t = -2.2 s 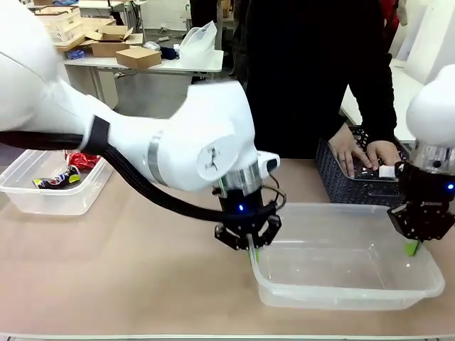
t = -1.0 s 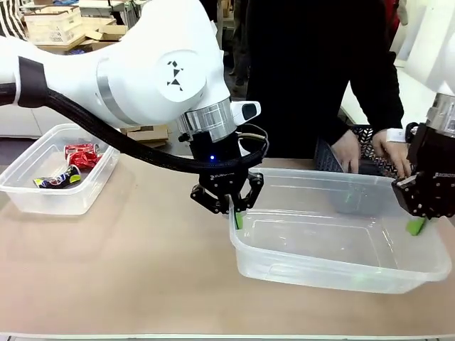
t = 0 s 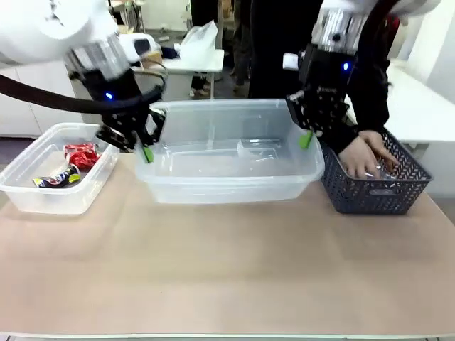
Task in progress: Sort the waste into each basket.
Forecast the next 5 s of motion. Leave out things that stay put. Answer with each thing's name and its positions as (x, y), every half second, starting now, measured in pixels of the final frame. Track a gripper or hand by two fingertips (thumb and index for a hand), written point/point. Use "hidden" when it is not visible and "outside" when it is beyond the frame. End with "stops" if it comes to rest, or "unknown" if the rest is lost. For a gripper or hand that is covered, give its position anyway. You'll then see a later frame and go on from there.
clear plastic bin: (229, 152) (220, 158) (225, 164) (229, 171) stops
small clear plastic bottle: (375, 172) (374, 170) hidden hidden hidden (256, 75) (228, 119) (200, 163) (212, 167) (223, 172) (227, 174)
plastic bottle with pink label and blue cap: hidden hidden hidden hidden hidden hidden hidden hidden (245, 80) (242, 146) (238, 172)
large clear plastic bottle: (365, 163) (365, 163) (365, 163) (365, 163) (365, 163) (365, 163) (365, 163) (365, 163) (365, 163) (368, 113) (292, 68)
hand on the left: (379, 167)/(378, 178) (359, 151)/(352, 164) (354, 140)/(349, 151) (349, 129)/(346, 139) (306, 102)/(297, 119) (264, 76)/(249, 99) (271, 75)/(262, 94) (279, 73)/(276, 89) (244, 65)/(229, 87) (260, 81)/(250, 97) (246, 47)/(244, 68)
hand on the right: (376, 153)/(396, 166) (361, 161)/(393, 170) (357, 166)/(388, 175) (353, 170)/(382, 179) (347, 158)/(367, 168) (341, 146)/(352, 156) outside outside (363, 138)/(390, 152) (360, 103)/(378, 120) (318, 83)/(327, 96)
robot's left gripper: (151, 161)/(150, 161) (150, 158)/(149, 158) (159, 167)/(158, 167) stops
robot's right gripper: (306, 147)/(304, 147) (300, 156)/(297, 155) (304, 170)/(301, 170) stops

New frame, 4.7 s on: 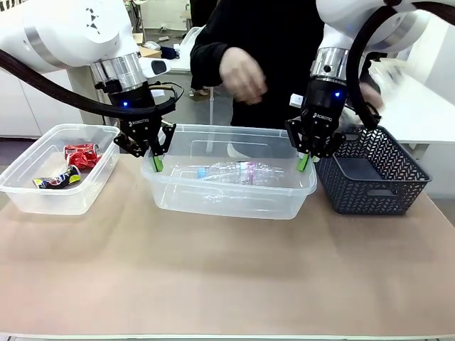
clear plastic bin: (229, 171) (229, 171) (229, 171) (229, 171) (229, 171) (229, 152) (225, 132) (227, 134) (228, 133) (228, 134) (227, 137)
small clear plastic bottle: (227, 174) (227, 174) (227, 174) (227, 176) (227, 177) (229, 159) (226, 139) (227, 139) (228, 139) (228, 140) (228, 143)
plastic bottle with pink label and blue cap: (240, 173) (236, 171) (236, 171) (241, 173) (243, 173) (243, 155) (240, 135) (242, 135) (243, 134) (243, 135) (242, 139)
large clear plastic bottle: (370, 92) (240, 52) (225, 131) (219, 142) (217, 147) (219, 130) (218, 111) (219, 114) (220, 113) (220, 114) (220, 118)
hand on the left: (266, 87)/(259, 101) (233, 21)/(234, 46) (245, 116)/(227, 128) (250, 118)/(236, 133) (239, 115)/(227, 130) (208, 103)/(211, 128) (190, 88)/(203, 121) (191, 93)/(205, 126) (191, 92)/(205, 126) (190, 93)/(205, 127) (188, 98)/(204, 130)
hand on the right: (359, 89)/(373, 107) (290, 79)/(296, 90) (299, 90)/(306, 99) outside (278, 112)/(277, 122) (281, 104)/(276, 127) (279, 97)/(271, 124) (278, 102)/(270, 129) (278, 102)/(269, 129) (278, 102)/(269, 129) (277, 105)/(269, 133)
robot's left gripper: (160, 169)/(158, 169) (160, 169)/(158, 169) (160, 169)/(158, 169) (160, 169)/(158, 170) (160, 169)/(158, 170) (160, 167)/(159, 167) (165, 125)/(164, 125) (170, 132)/(169, 132) (170, 131)/(169, 131) (179, 128)/(159, 131) (185, 127)/(156, 130)
robot's right gripper: (303, 171)/(301, 170) (303, 171)/(301, 170) (303, 171)/(301, 170) (303, 171)/(301, 170) (303, 171)/(301, 170) (303, 169)/(301, 168) (293, 130)/(291, 130) (291, 133)/(289, 132) (291, 133)/(289, 132) (299, 133)/(282, 129) (299, 133)/(282, 129)

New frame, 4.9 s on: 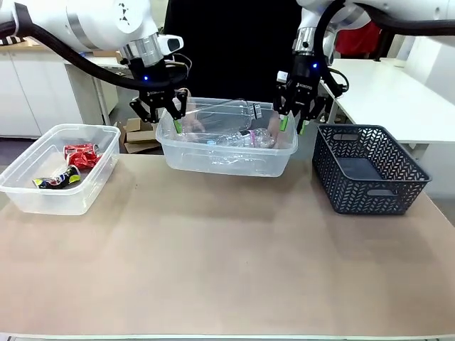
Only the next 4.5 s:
clear plastic bin: (227, 137) (227, 137) (229, 136) (230, 137) (228, 137) (215, 118) (159, 159) (141, 175) stops
small clear plastic bottle: (227, 143) (228, 143) (230, 142) (230, 143) (228, 143) (211, 124) (151, 163) (131, 179) stops
plastic bottle with pink label and blue cap: (242, 139) (242, 139) (243, 138) (244, 139) (241, 140) (221, 123) (168, 164) (150, 181) stops
large clear plastic bottle: (220, 119) (220, 118) (221, 117) (221, 118) (221, 120) (219, 103) (177, 145) (164, 161) stops
hand on the left: (188, 97)/(204, 130) (188, 102)/(203, 131) (189, 102)/(204, 130) (190, 102)/(206, 131) (188, 101)/(204, 128) (183, 90)/(192, 99) (161, 119)/(172, 124) (154, 128)/(166, 135) outside outside
hand on the right: (277, 104)/(269, 133) (277, 106)/(269, 132) (278, 106)/(270, 131) (278, 107)/(270, 132) (274, 107)/(267, 137) (261, 98)/(248, 145) (245, 120)/(238, 140) (275, 142)/(272, 150) (294, 148)/(291, 154) (298, 153)/(299, 161)
robot's left gripper: (179, 130)/(164, 132) (184, 122)/(152, 126) (184, 124)/(154, 128) (185, 123)/(155, 127) (177, 55)/(144, 71) (105, 52)/(100, 94) stops
robot's right gripper: (306, 131)/(277, 125) (308, 129)/(277, 122) (308, 130)/(277, 123) (308, 130)/(277, 123) (342, 101)/(313, 81) (412, 111)/(424, 53) (403, 111)/(415, 54) stops

